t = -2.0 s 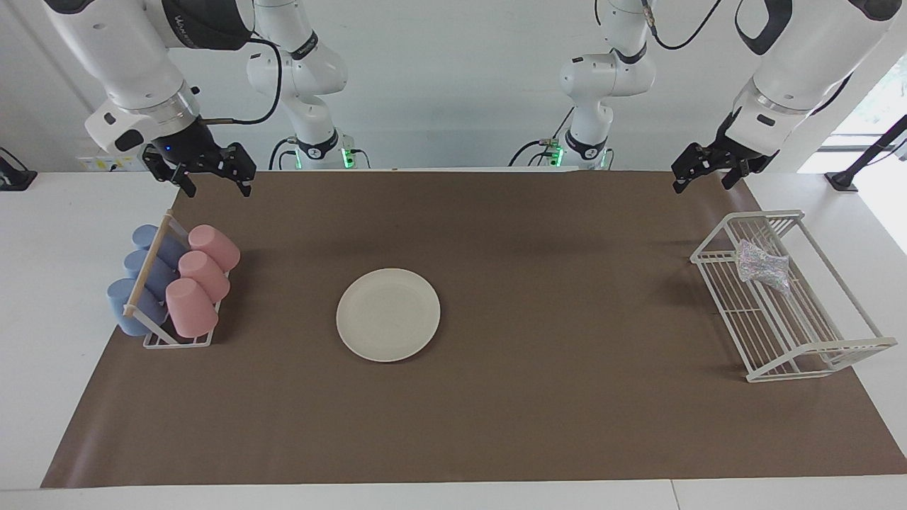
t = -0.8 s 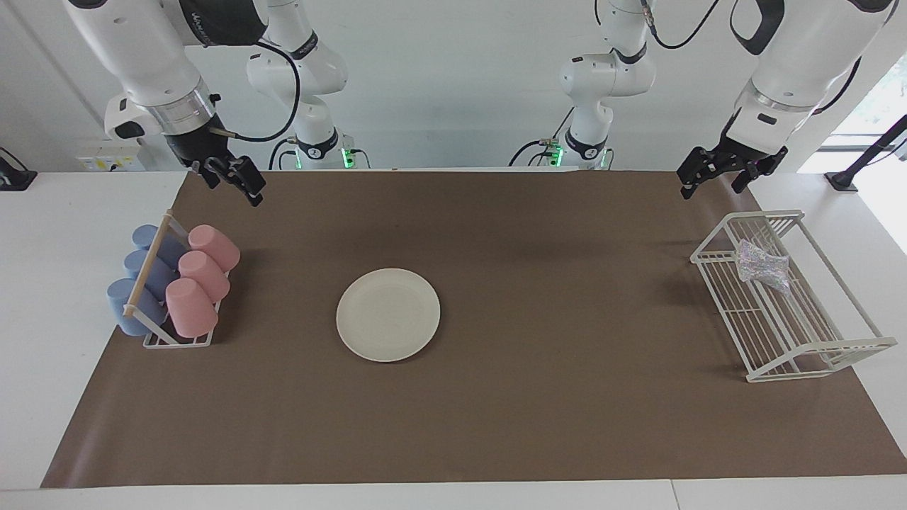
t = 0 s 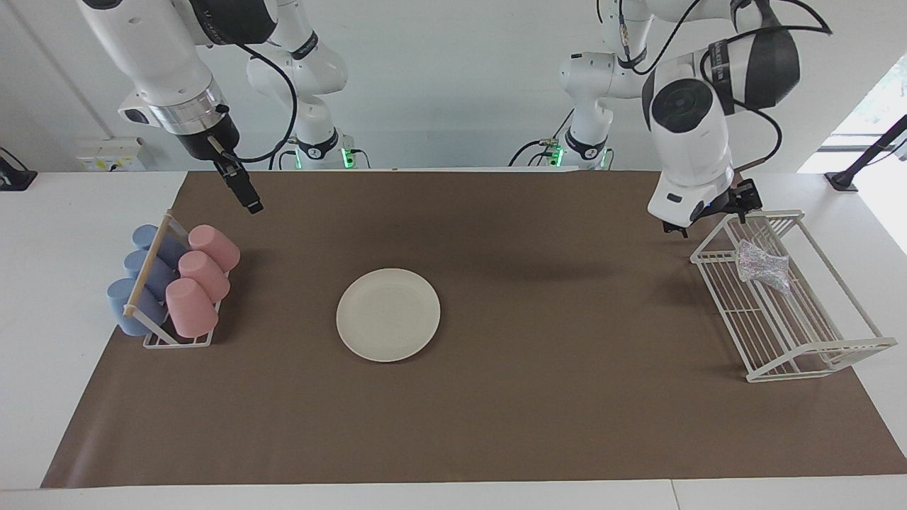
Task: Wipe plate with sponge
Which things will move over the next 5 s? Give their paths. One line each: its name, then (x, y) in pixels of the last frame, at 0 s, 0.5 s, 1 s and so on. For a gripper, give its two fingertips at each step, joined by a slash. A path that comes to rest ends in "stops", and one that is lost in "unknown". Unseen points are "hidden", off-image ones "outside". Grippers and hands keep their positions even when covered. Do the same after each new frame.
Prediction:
silver mesh sponge: (762, 266) (762, 266) (762, 266) (763, 267) (767, 269) (768, 274) (710, 271) (622, 231) (551, 201) (500, 183) (485, 180)
robot's left gripper: (689, 233)/(742, 219) (719, 268)/(767, 250) (721, 271)/(766, 252) (732, 271)/(776, 252) (746, 269)/(767, 260) (755, 269)/(757, 269) (708, 256)/(710, 255) (626, 218)/(628, 218) (565, 188)/(566, 189) (521, 173)/(522, 174) (503, 174)/(503, 175)
robot's right gripper: (238, 178)/(257, 210) (251, 175)/(256, 212) (294, 168)/(292, 206) (314, 161)/(312, 199) (310, 165)/(306, 202) (337, 169)/(327, 205) (378, 172)/(361, 205) (397, 172)/(381, 205) (402, 170)/(388, 202) (427, 171)/(414, 202) (461, 169)/(452, 198)

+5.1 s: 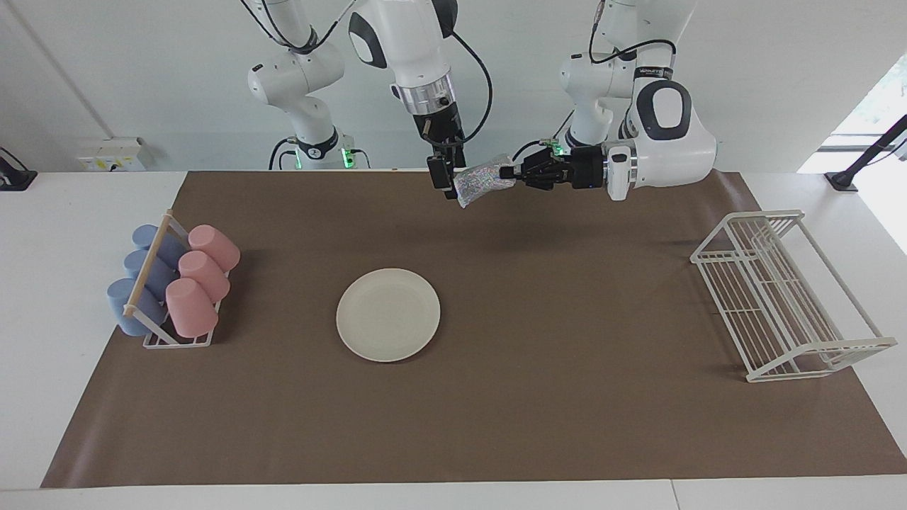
silver mesh sponge: (483, 180) (483, 180) (483, 180) (483, 180) (483, 180) (483, 180) (483, 181) (478, 186) (464, 197) (439, 234) (407, 290)
robot's left gripper: (503, 174)/(503, 175) (503, 173)/(503, 174) (503, 173)/(503, 174) (503, 173)/(503, 174) (503, 173)/(503, 174) (503, 173)/(503, 174) (503, 173)/(503, 174) (503, 173)/(503, 174) (500, 165)/(502, 177) (504, 161)/(509, 182) (519, 176)/(531, 195)
robot's right gripper: (461, 169)/(453, 198) (471, 168)/(463, 196) (477, 165)/(467, 195) (477, 173)/(472, 202) (470, 163)/(481, 189) (469, 174)/(479, 200) (475, 181)/(480, 199) (478, 189)/(479, 193) (471, 195)/(472, 198) (414, 250)/(415, 254) (388, 302)/(389, 305)

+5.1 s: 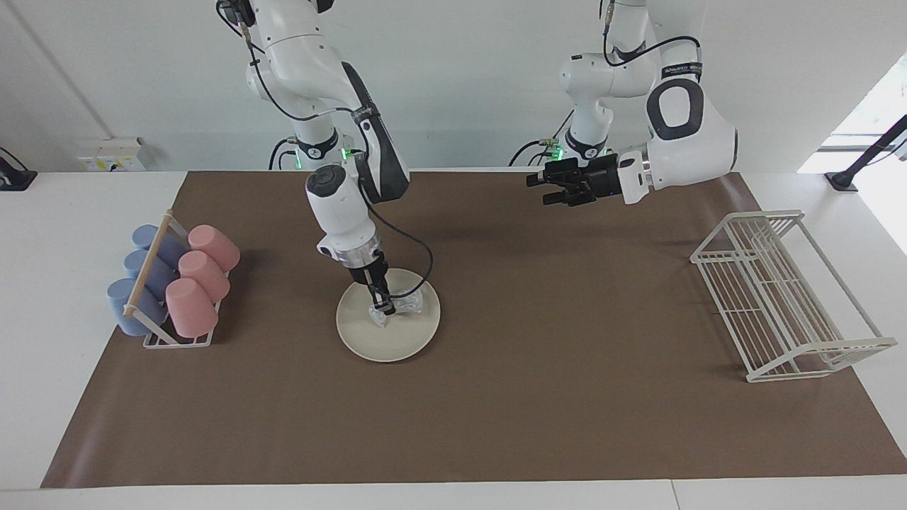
silver mesh sponge: (397, 306) (394, 313) (382, 318) (396, 313) (388, 316) (391, 316) (416, 303) (427, 278) (439, 231) (448, 180) (452, 180)
robot's left gripper: (529, 182)/(544, 200) (559, 208)/(586, 221) (590, 228)/(625, 236) (593, 230)/(627, 237) (594, 232)/(628, 238) (594, 232)/(629, 238) (594, 232)/(629, 238) (585, 231)/(617, 237) (553, 217)/(570, 227) (522, 191)/(533, 210) (490, 160)/(499, 185)
robot's right gripper: (390, 309)/(390, 313) (387, 318)/(388, 321) (369, 324)/(370, 328) (399, 314)/(400, 318) (364, 326)/(365, 330) (389, 319)/(390, 322) (405, 312)/(406, 316) (417, 290)/(418, 294) (431, 235)/(431, 239) (440, 184)/(441, 188) (444, 185)/(445, 189)

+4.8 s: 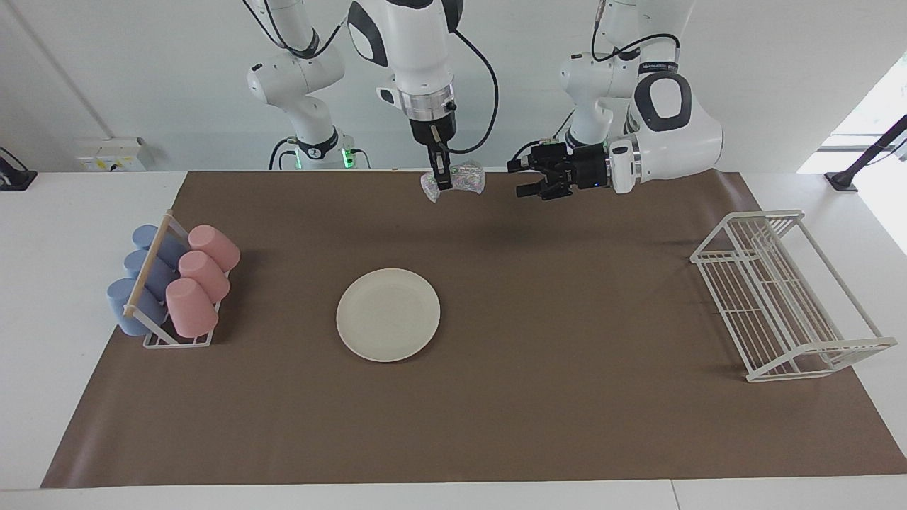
silver mesh sponge: (452, 180) (452, 180) (452, 181) (452, 183) (463, 192) (512, 221) (561, 243) (608, 249) (694, 252) (742, 255) (770, 269)
robot's left gripper: (509, 167)/(517, 191) (471, 155)/(482, 182) (460, 165)/(464, 175) (461, 169)/(462, 171) (472, 179)/(473, 180) (517, 208)/(518, 209) (563, 229)/(565, 229) (613, 234)/(615, 233) (689, 235)/(692, 234) (750, 233)/(753, 231) (758, 261)/(760, 259)
robot's right gripper: (445, 184)/(445, 188) (444, 185)/(445, 189) (443, 185)/(444, 189) (444, 184)/(444, 190) (407, 172)/(422, 199) (298, 180)/(329, 203) (240, 192)/(281, 203) (214, 198)/(263, 196) (187, 194)/(241, 194) (195, 184)/(246, 184) (191, 182)/(243, 183)

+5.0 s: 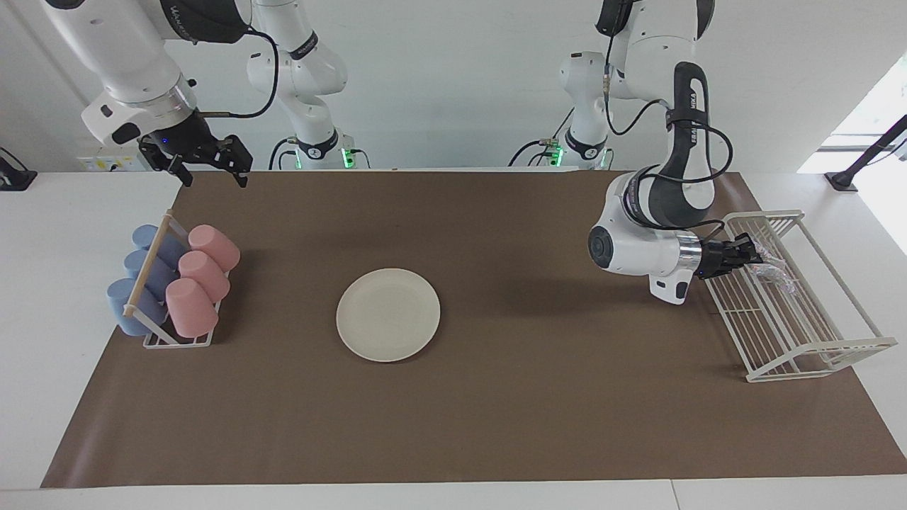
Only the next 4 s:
robot's left gripper: (758, 261)/(761, 259) (764, 264)/(766, 262) (756, 276)/(776, 263) (744, 283)/(779, 260) (740, 268)/(787, 244) (725, 244)/(772, 219) (682, 201)/(725, 187) (657, 190)/(703, 187) (661, 189)/(706, 186)

